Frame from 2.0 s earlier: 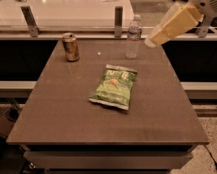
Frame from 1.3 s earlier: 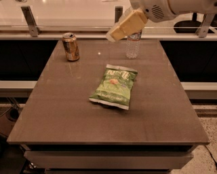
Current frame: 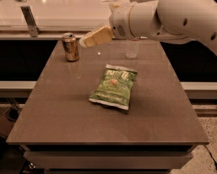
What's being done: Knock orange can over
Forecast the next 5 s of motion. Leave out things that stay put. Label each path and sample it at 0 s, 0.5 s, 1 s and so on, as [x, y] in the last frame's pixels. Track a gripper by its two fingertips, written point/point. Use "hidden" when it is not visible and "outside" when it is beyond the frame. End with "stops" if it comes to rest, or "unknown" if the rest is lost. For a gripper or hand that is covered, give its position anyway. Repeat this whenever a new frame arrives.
robot gripper: [81, 43]/[112, 7] [78, 46]/[108, 14] [76, 49]/[105, 21] [74, 50]/[102, 27] [74, 51]/[101, 29] [75, 52]/[101, 31] [70, 52]/[96, 32] [63, 54]/[89, 34] [58, 57]/[85, 37] [56, 56]/[79, 39] [58, 51]/[69, 42]

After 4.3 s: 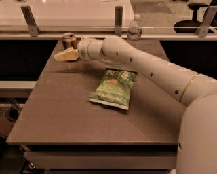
orange can: [71, 47] [69, 48] [67, 49] [66, 49] [66, 49] [68, 47] [71, 44] [74, 42] [75, 43] [75, 45] [76, 46]
robot gripper: [56, 57]/[82, 38] [57, 53]/[73, 41] [58, 51]/[68, 42] [58, 50]/[68, 43] [58, 50]/[67, 43] [60, 48]/[69, 41] [63, 46]/[72, 38] [65, 44]/[74, 36] [66, 45]/[75, 37] [67, 47]/[75, 40] [67, 50]/[76, 42]

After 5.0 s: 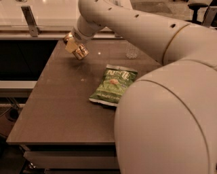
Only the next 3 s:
orange can: [76, 46] [76, 48] [75, 52] [73, 53] [71, 55] stops
robot gripper: [67, 50]/[76, 42] [69, 53]/[76, 45] [68, 57]/[75, 49] [66, 59]/[73, 51] [65, 62]/[71, 53] stops

